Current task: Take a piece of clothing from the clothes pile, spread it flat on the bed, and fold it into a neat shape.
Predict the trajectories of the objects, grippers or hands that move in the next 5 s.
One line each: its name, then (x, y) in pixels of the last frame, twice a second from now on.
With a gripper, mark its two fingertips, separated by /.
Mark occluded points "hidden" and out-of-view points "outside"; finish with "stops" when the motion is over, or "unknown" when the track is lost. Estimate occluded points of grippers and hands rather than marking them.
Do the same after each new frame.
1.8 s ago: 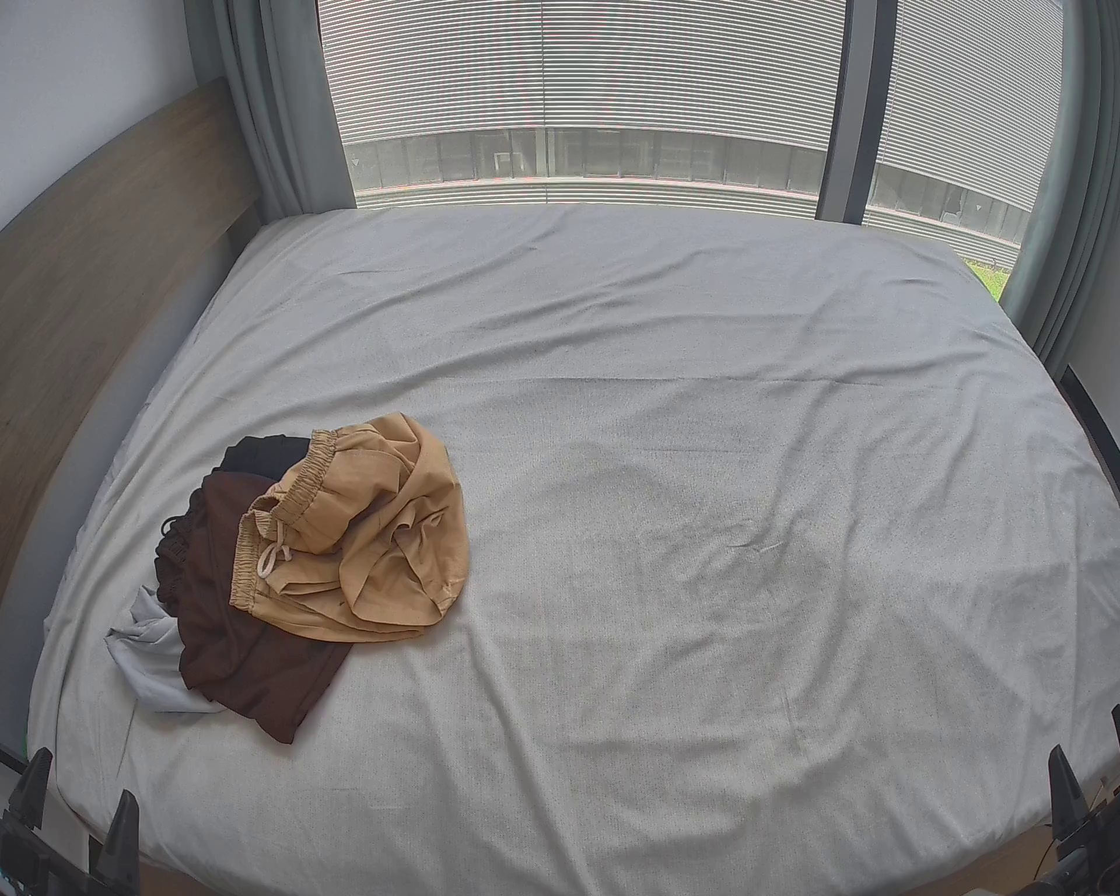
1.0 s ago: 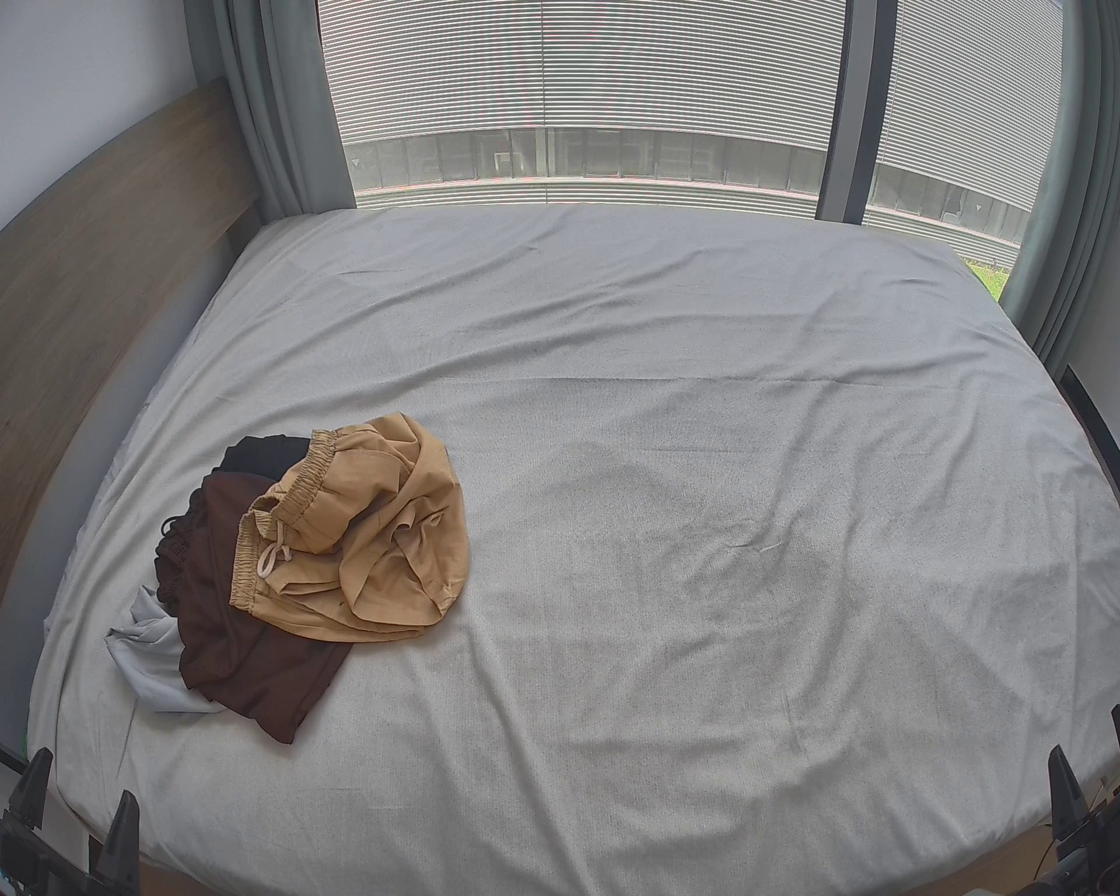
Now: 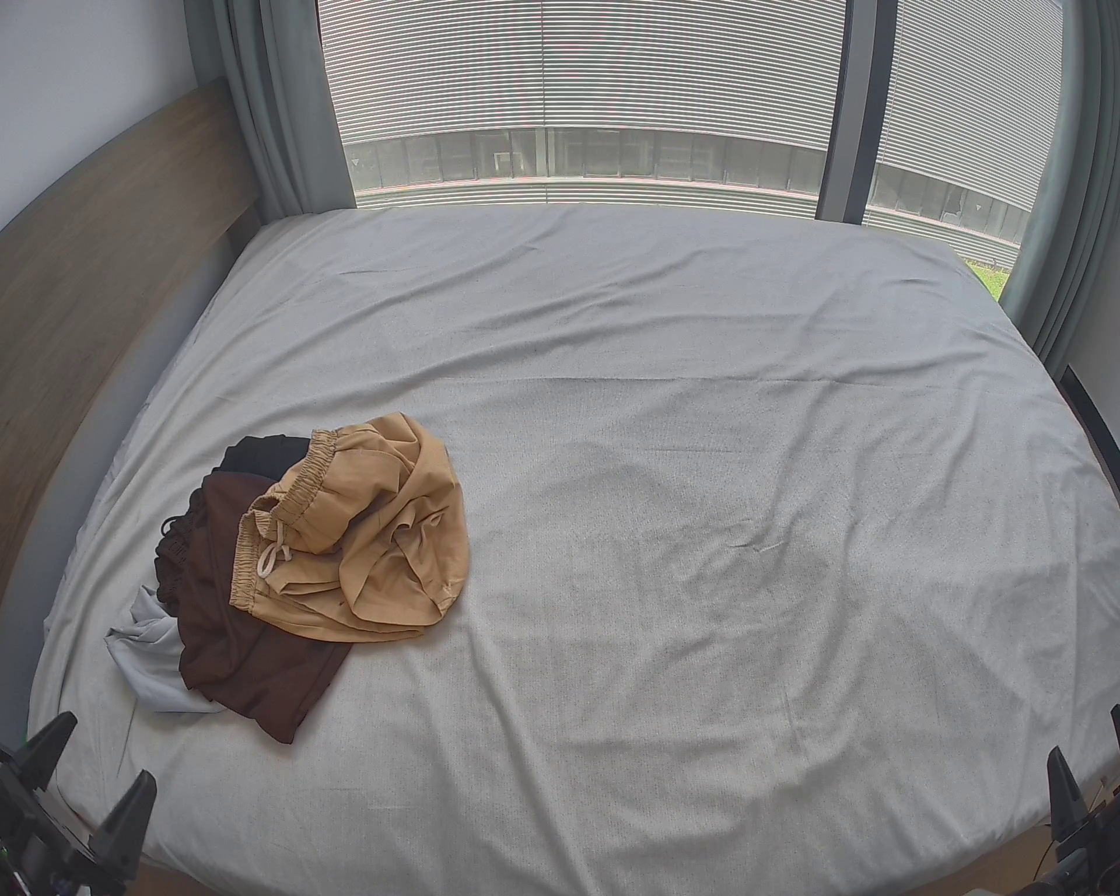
robot's left gripper: (73, 717)/(147, 776) (71, 594)/(131, 621) (129, 498)/(196, 483) (184, 475)/(261, 453) (224, 451)/(298, 426) (239, 447)/(307, 421) (265, 440)/(331, 415) (281, 442)/(343, 416) (301, 446)/(361, 419) (330, 450)/(387, 419) (338, 450)/(396, 420)

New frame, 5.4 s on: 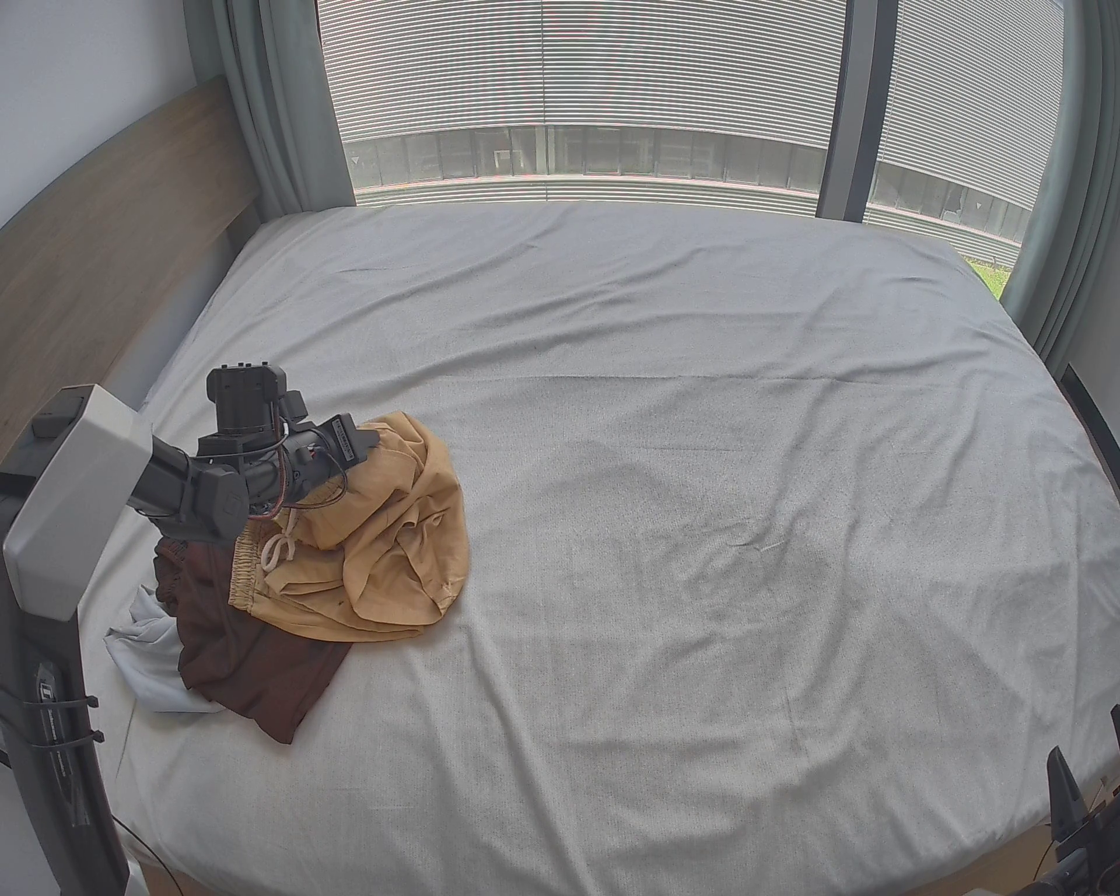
tan drawstring shorts: (361, 534) (361, 530) (361, 528) (366, 527) (385, 523) (421, 518) (460, 513) (519, 525) (580, 543) (636, 553) (683, 543)
robot's left gripper: (359, 445)/(377, 435) (367, 431)/(371, 428) (364, 438)/(367, 435) (363, 449)/(366, 445) (389, 406)/(390, 401) (449, 366)/(450, 359) (488, 341)/(489, 333) (552, 326)/(554, 317) (633, 302)/(634, 292) (695, 311)/(697, 302) (774, 282)/(776, 272)

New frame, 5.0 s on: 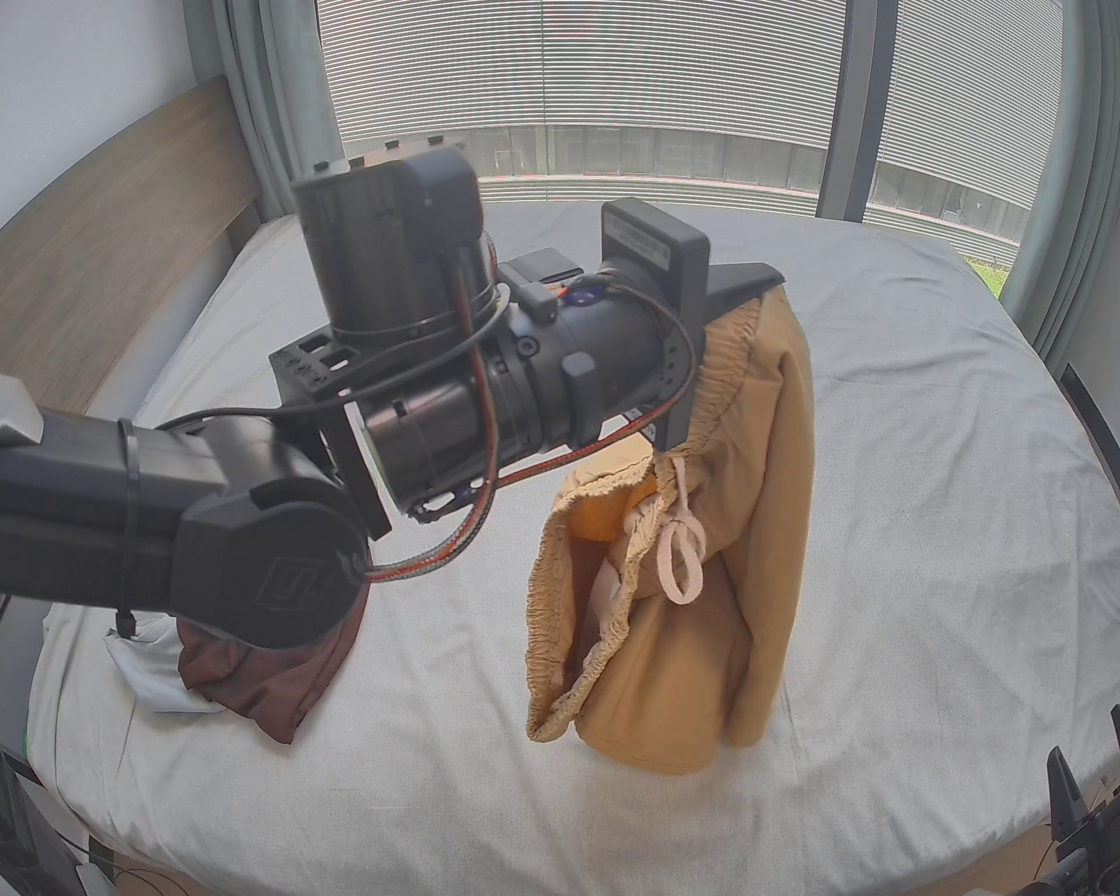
tan drawstring shorts: (683, 543) (687, 560) (629, 580) (584, 588) (555, 597) (545, 605) stops
robot's left gripper: (774, 282)/(776, 272) (768, 289)/(770, 279) (640, 343)/(642, 336) (508, 343)/(511, 337) (449, 397)/(451, 392) (422, 429)/(425, 426) (424, 442)/(427, 439) (433, 442)/(436, 440) stops
robot's right gripper: (1059, 744)/(1117, 705) (1059, 744)/(1117, 705) (1059, 744)/(1117, 705) (1059, 744)/(1117, 705) (1059, 744)/(1117, 705) (1059, 744)/(1117, 704) (1063, 740)/(1119, 702) outside (1076, 368)/(1104, 384) (939, 430)/(977, 460) (881, 475)/(923, 501)

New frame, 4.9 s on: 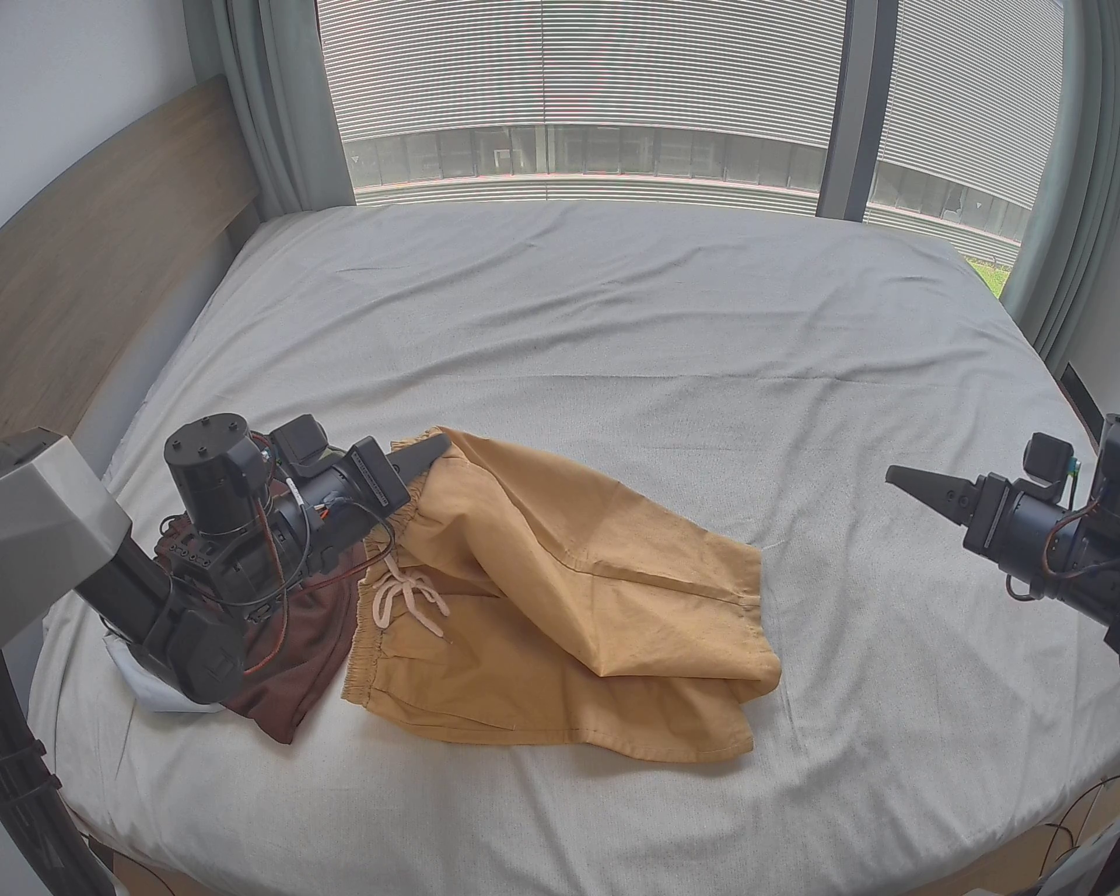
robot's right gripper: (892, 468)/(935, 492) (839, 492)/(880, 518) (793, 543)/(832, 568) (763, 573)/(801, 600) (730, 599)/(768, 625) (718, 585)/(752, 618) (718, 550)/(748, 588) (714, 545)/(743, 582) (714, 555)/(743, 590) (727, 575)/(729, 577) (743, 555)/(744, 557)

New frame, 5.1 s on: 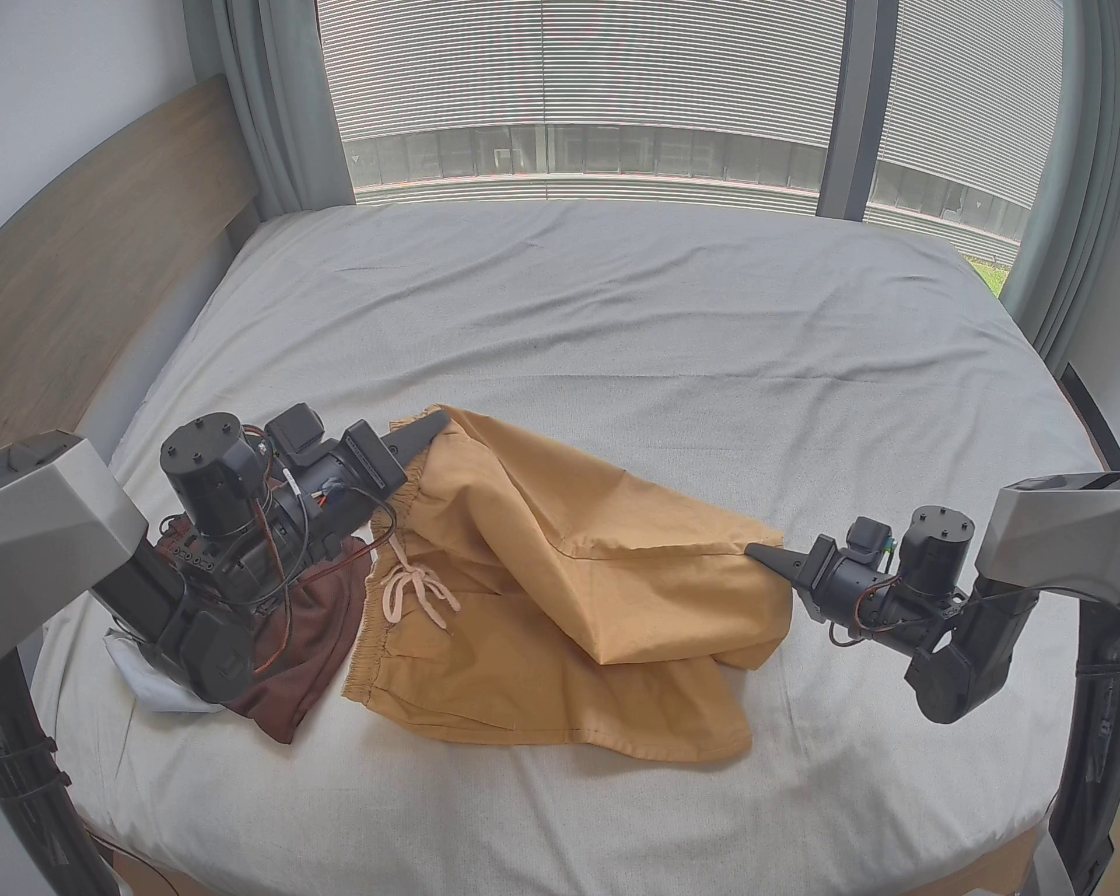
tan drawstring shorts: (549, 597) (568, 576) (587, 561) (608, 555) (620, 550) (630, 548) (640, 553) (630, 543) (624, 538) (617, 531) (609, 534)
robot's left gripper: (441, 418)/(443, 416) (437, 390)/(439, 387) (440, 385)/(442, 382) (437, 410)/(440, 408) (418, 415)/(421, 414) (411, 409)/(414, 408) (416, 423)/(419, 422) (401, 390)/(403, 388) (396, 373)/(397, 370) (399, 361)/(401, 358) (413, 365)/(416, 362)
robot's right gripper: (749, 545)/(751, 547) (806, 498)/(807, 500) (843, 456)/(843, 458) (877, 421)/(877, 423) (915, 391)/(914, 393) (933, 383)/(932, 385) (945, 372)/(944, 374) (938, 394)/(937, 396) (933, 402)/(932, 405) (915, 383)/(915, 385) (881, 389)/(881, 391)

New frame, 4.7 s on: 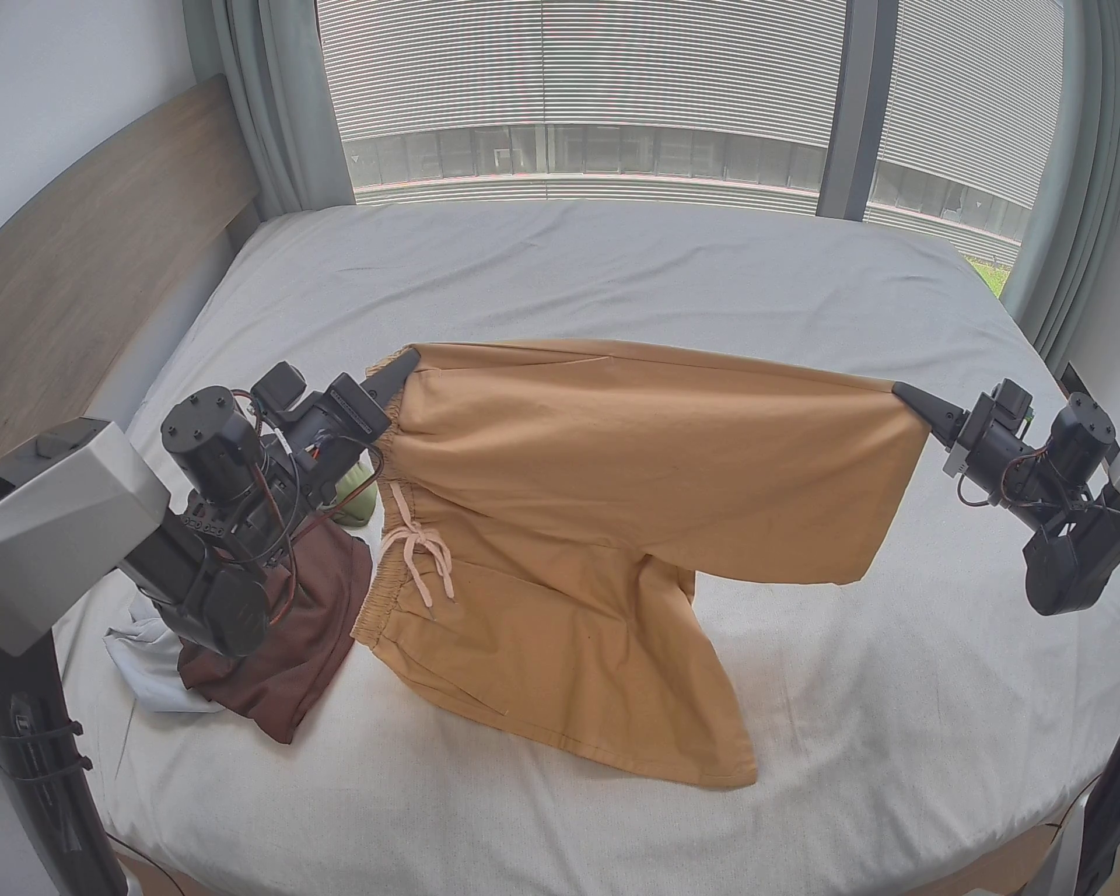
tan drawstring shorts: (614, 528) (605, 537) (600, 543) (597, 551) (587, 564) (579, 575) (578, 581) stops
robot's left gripper: (402, 355)/(405, 352) (419, 366)/(421, 364) (427, 371)/(430, 369) (425, 375)/(427, 373) (422, 379)/(434, 370) (408, 393)/(447, 360) (371, 414)/(421, 385) (373, 425)/(424, 395) (426, 507)/(480, 488) (445, 529)/(502, 514) (447, 529)/(505, 514)
robot's right gripper: (902, 384)/(902, 386) (869, 397)/(869, 399) (841, 404)/(841, 406) (830, 413)/(830, 415) (828, 394)/(832, 409) (830, 432)/(840, 454) (802, 516)/(819, 533) (780, 566)/(799, 583) (746, 644)/(773, 645) (727, 685)/(757, 682) (700, 719)/(733, 712)

